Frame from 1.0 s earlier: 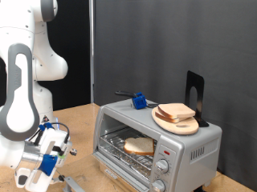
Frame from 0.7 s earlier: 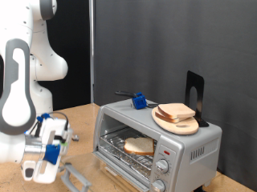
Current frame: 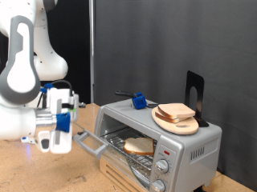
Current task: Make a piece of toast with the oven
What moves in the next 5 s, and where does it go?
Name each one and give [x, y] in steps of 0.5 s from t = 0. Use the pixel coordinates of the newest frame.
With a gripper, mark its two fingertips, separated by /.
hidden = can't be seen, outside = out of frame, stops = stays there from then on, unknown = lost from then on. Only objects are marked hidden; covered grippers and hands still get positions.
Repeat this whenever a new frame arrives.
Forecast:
glass oven door with grey handle: [109, 155] [120, 147] [125, 145] stops
gripper: [83, 133]/[84, 109] [99, 118]/[100, 94] [103, 111]/[106, 88] [87, 110]/[92, 85] [85, 116]/[90, 92] [91, 132]/[97, 106] [92, 133]/[97, 107] [96, 150]/[104, 122] [105, 159]/[114, 132] [118, 178]/[128, 150] [126, 177]/[133, 148]

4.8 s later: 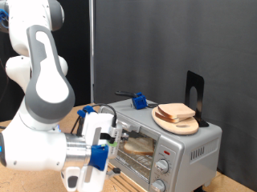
gripper: [119, 169]/[127, 140] outside/[141, 163] outside/[143, 178] outside/[149, 181] outside/[158, 178] outside/[161, 181] [159, 190]/[160, 187] [159, 189]/[159, 185] [159, 188]/[159, 184] [158, 187]/[158, 184] outside/[141, 172]

